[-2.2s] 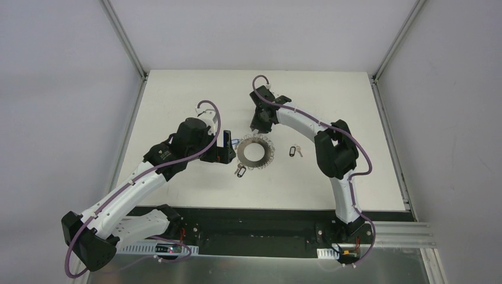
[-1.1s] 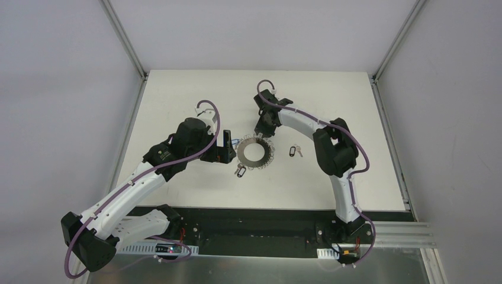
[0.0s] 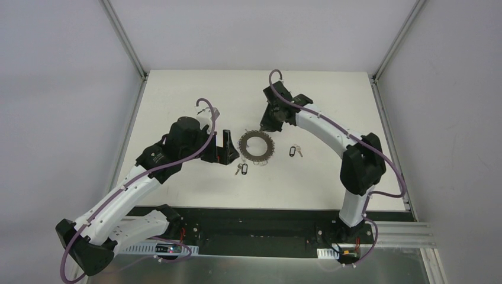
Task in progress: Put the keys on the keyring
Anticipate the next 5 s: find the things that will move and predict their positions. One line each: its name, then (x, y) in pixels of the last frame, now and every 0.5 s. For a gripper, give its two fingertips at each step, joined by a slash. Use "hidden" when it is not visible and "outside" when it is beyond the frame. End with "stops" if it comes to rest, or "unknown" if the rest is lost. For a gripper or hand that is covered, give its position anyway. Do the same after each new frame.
metal disc with keyrings: (256, 147) (256, 145) (256, 147) (253, 154) (251, 161) (249, 162) stops
robot's left gripper: (218, 149)/(239, 154) (233, 140)/(249, 152) (243, 133)/(254, 152) (249, 136)/(255, 151) (254, 147)/(254, 148) (251, 146)/(251, 148) stops
robot's right gripper: (262, 129)/(262, 129) (261, 131)/(261, 131) (260, 136)/(261, 136) (256, 140)/(256, 140) (254, 140)/(259, 141) (261, 134)/(271, 137) (253, 135)/(261, 138) (250, 136)/(258, 139) (249, 137)/(256, 140) (244, 139)/(251, 142) (245, 140)/(248, 142)

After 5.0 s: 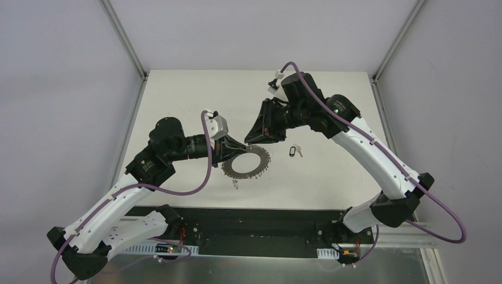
robot's right gripper: (246, 140)/(248, 142) (247, 141)/(247, 141) (247, 143)/(247, 143) (247, 143)/(251, 144) (252, 145)/(259, 147) (248, 146)/(254, 149) (246, 143)/(250, 145) (245, 143)/(249, 145) (245, 144)/(246, 145) (245, 143)/(245, 143) (246, 139)/(246, 139)

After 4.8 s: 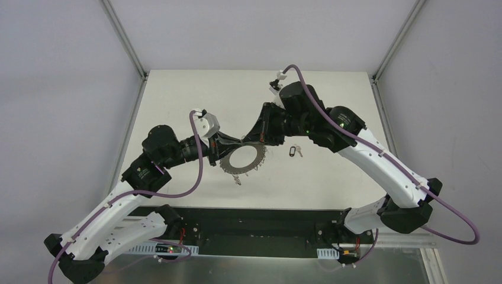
metal disc with keyrings: (242, 157) (238, 158) (252, 152) (253, 165) (246, 172) (250, 161) (250, 165) (243, 164) (243, 161) (244, 169) (244, 169)
robot's left gripper: (241, 141)/(242, 142) (240, 139)/(242, 142) (240, 137)/(242, 142) (239, 139)/(240, 146) (242, 140)/(244, 149) (243, 140)/(244, 150) (244, 142)/(244, 152) (246, 145)/(246, 149) (245, 149)/(245, 150) (243, 152)/(243, 153) (241, 152)/(241, 153)
robot's right gripper: (245, 140)/(245, 140) (246, 139)/(246, 139) (252, 142)/(252, 142) (255, 150)/(255, 150) (254, 153)/(254, 153) (252, 153)/(252, 153) (250, 151)/(250, 151) (248, 149)/(248, 149) (247, 150)/(247, 150) (250, 154)/(250, 145) (245, 157)/(245, 147)

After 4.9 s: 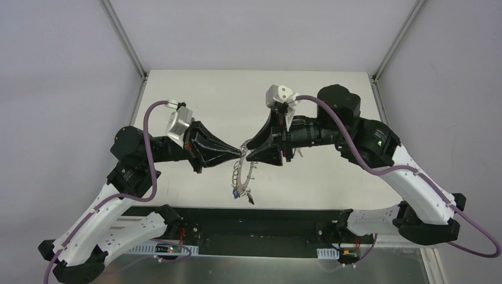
metal disc with keyrings: (244, 169) (241, 169) (241, 168) (245, 169) (271, 176) (288, 175) (292, 176) (294, 178) stops
robot's left gripper: (242, 152)/(242, 153) (241, 152)/(241, 153) (241, 152)/(241, 153) (241, 148)/(240, 157) (254, 134)/(256, 146) (272, 136)/(278, 141) (288, 134)/(295, 135) (289, 135)/(297, 134) (292, 145)/(300, 145) (295, 145)/(302, 145) (296, 143)/(302, 144)
robot's right gripper: (246, 157)/(247, 147) (241, 158)/(242, 151) (241, 155)/(241, 154) (246, 156)/(246, 156) (275, 165)/(275, 165) (295, 164)/(295, 164) (299, 164)/(299, 164) (300, 165)/(300, 165) (300, 168)/(300, 168) stops

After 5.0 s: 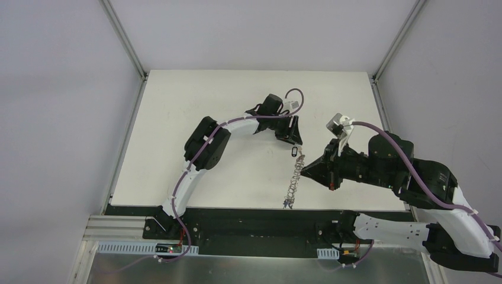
metal disc with keyrings: (295, 180) (294, 180) (293, 180) (294, 181) (288, 186) (280, 191) (265, 193) (254, 191) (249, 186) (246, 183) (246, 182)
key with black tag: (297, 151) (297, 154) (298, 154) (293, 151) (278, 145) (262, 144) (251, 157) (246, 166) (241, 168) stops
robot's left gripper: (296, 143)/(303, 144) (299, 147)/(303, 147) (299, 150)/(299, 150) (296, 147)/(296, 147) (285, 130)/(286, 131) (264, 132)/(264, 133) (253, 148)/(253, 149) (247, 158)/(247, 159) (245, 161)/(245, 162) (244, 163)/(244, 164) (242, 164)/(242, 165)
robot's right gripper: (301, 170)/(301, 170) (300, 171)/(300, 171) (300, 172)/(300, 172) (300, 171)/(300, 171) (300, 174)/(300, 174) (285, 184)/(285, 184) (270, 183)/(270, 183) (259, 181)/(259, 180) (252, 175)/(252, 175) (250, 171)/(250, 171) (248, 171)/(248, 170)

